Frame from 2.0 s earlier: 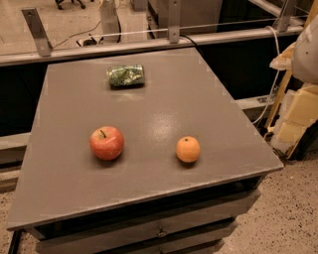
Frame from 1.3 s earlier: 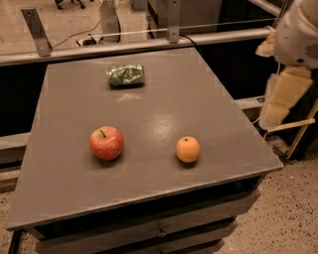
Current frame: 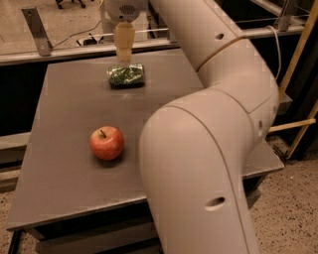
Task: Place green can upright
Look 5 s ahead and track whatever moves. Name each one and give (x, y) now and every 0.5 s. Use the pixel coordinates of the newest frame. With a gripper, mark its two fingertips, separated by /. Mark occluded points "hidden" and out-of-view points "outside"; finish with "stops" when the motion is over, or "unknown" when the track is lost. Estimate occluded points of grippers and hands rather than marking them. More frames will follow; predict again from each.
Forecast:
green can: (126, 75) (126, 75) (126, 75) (126, 75) (127, 75) (130, 76) (133, 77) (141, 71) (141, 74) (139, 81) (136, 88)
robot gripper: (124, 65)/(122, 37) (122, 78)/(120, 49) (120, 91)/(117, 61) (118, 92)/(117, 61) (115, 92)/(113, 68) (115, 93)/(113, 75) (117, 94)/(115, 76) (124, 86)/(121, 68) (126, 91)/(124, 69) (126, 101)/(125, 74) (127, 111)/(126, 78)

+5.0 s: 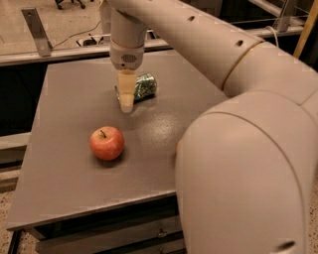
green can: (136, 88) (135, 88) (135, 88) (136, 88) (138, 90) (144, 82) (155, 71) (163, 69) (170, 67) (176, 64) (181, 56)
robot gripper: (127, 111)/(126, 78) (139, 115)/(136, 81) (138, 114)/(133, 81) (136, 113)/(130, 82) (132, 112)/(124, 89) (136, 103)/(128, 83) (141, 91)/(134, 71) (148, 89)/(142, 67) (153, 84)/(150, 62) (159, 74)/(158, 52) (168, 58)/(171, 35)

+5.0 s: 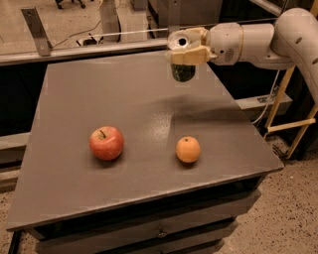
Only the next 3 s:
green can: (181, 56) (178, 57) (179, 66) (180, 78) (182, 90) (180, 94) (180, 96)
robot gripper: (168, 58)/(171, 35) (164, 58)/(168, 36) (165, 64)/(168, 44) (168, 73)/(171, 56) (172, 81)/(174, 67) (172, 84)/(173, 66) (180, 91)/(177, 63)

